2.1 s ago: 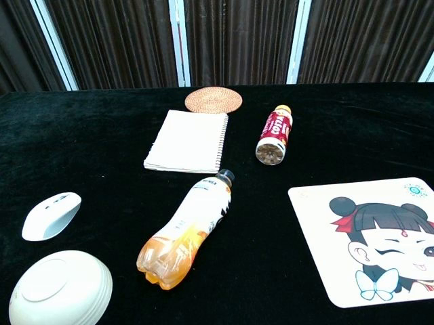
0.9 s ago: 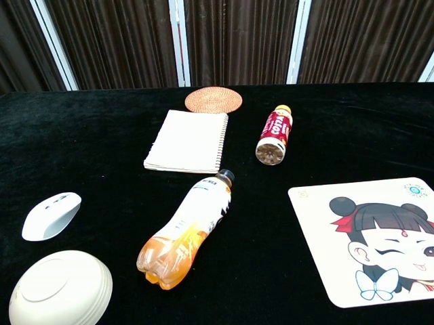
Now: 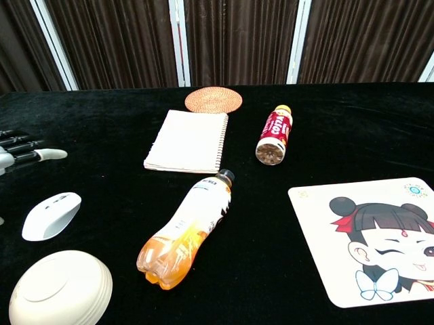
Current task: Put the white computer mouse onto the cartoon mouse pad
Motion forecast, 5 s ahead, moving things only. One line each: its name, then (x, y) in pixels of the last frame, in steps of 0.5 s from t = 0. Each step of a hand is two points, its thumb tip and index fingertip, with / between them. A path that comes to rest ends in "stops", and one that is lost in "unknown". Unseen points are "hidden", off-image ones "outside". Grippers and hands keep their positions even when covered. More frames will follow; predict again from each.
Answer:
white computer mouse: (52, 216) (56, 217) (71, 216) (74, 214) (78, 204) (87, 184) (150, 135) (202, 133) (203, 136) (240, 150) (294, 170)
left robot hand: (3, 221)/(66, 154) (30, 219)/(96, 159) (50, 230)/(108, 181) (55, 233)/(97, 201) (59, 221)/(99, 193) (69, 201)/(109, 173) (131, 153)/(172, 126) (183, 150)/(223, 128) (185, 151)/(221, 131) (221, 166)/(259, 146) (273, 181)/(317, 164)

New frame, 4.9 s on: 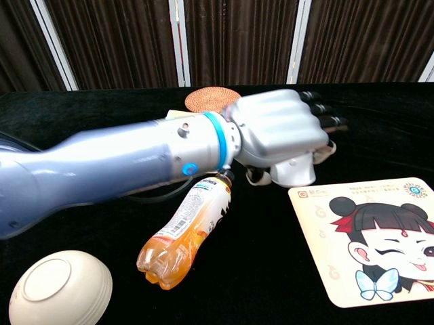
white computer mouse: (292, 167) (300, 191) (297, 219) stops
left robot hand: (271, 179)/(315, 162) (273, 193)/(323, 166) (232, 180)/(307, 127) (63, 140)/(114, 53) outside outside outside outside outside outside outside
right robot hand: outside outside outside outside outside (349, 197)/(290, 118) (334, 212)/(282, 153) (326, 230)/(278, 181) (317, 240)/(274, 195) (314, 243)/(270, 201) (320, 240)/(277, 201)

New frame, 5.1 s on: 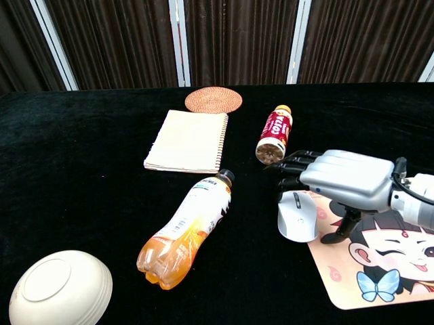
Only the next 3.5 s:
white computer mouse: (297, 216) (300, 218) (310, 216) (337, 211) (367, 214) (374, 226) (371, 230) (369, 226)
right robot hand: (321, 240)/(279, 201) (318, 242)/(279, 206) (327, 240)/(287, 204) (355, 234)/(313, 199) (388, 233)/(341, 202) (398, 242)/(347, 214) (409, 238)/(358, 200) (430, 223)/(380, 167)

